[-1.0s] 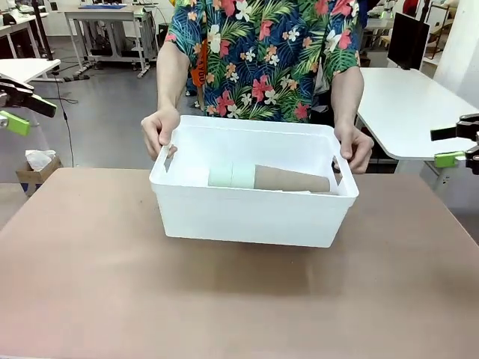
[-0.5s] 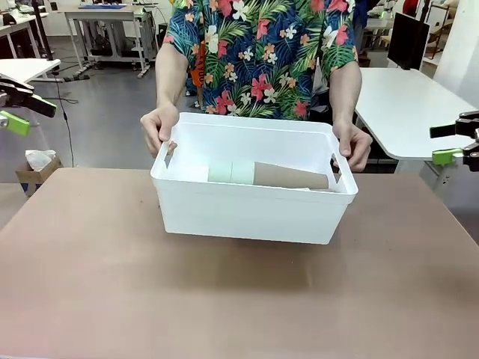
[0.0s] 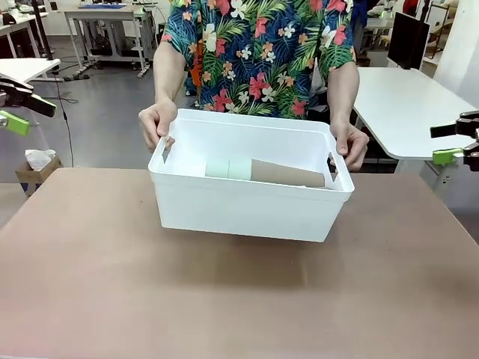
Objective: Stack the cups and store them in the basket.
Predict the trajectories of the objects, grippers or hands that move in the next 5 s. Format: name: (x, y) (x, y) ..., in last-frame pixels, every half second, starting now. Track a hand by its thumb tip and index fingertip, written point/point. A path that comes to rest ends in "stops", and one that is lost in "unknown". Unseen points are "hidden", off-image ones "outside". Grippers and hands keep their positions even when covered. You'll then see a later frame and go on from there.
white plastic basket: (250, 174) (248, 152) (249, 130) (257, 115) (283, 106) (336, 88) (377, 73) (392, 67) (400, 77) (410, 87) (414, 91)
stack of green and brown cups: (265, 174) (262, 153) (258, 129) (259, 110) (278, 98) (338, 84) (373, 75) hidden hidden hidden hidden
hand on the left: (162, 134)/(157, 147) (168, 110)/(163, 122) (178, 96)/(174, 107) (193, 87)/(192, 98) (227, 84)/(231, 96) (309, 75)/(313, 85) (377, 64)/(382, 72) (409, 57)/(413, 65) (420, 67)/(424, 74) (430, 79)/(433, 86) (420, 90)/(422, 98)
hand on the right: (342, 152)/(346, 165) (333, 130)/(338, 142) (320, 107)/(325, 118) (316, 89)/(320, 97) (327, 75)/(332, 80) (359, 56)/(366, 59) (376, 41)/(384, 42) (374, 38)/(382, 40) (382, 49)/(388, 52) (390, 59)/(397, 62) (394, 62)/(402, 65)

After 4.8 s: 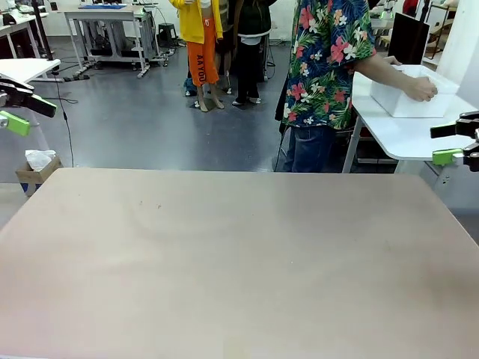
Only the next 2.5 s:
hand on the left: (433, 85)/(436, 93) (400, 98)/(399, 106) (344, 123)/(339, 132) (319, 137)/(315, 145) (314, 136)/(310, 145) (309, 137)/(304, 146)

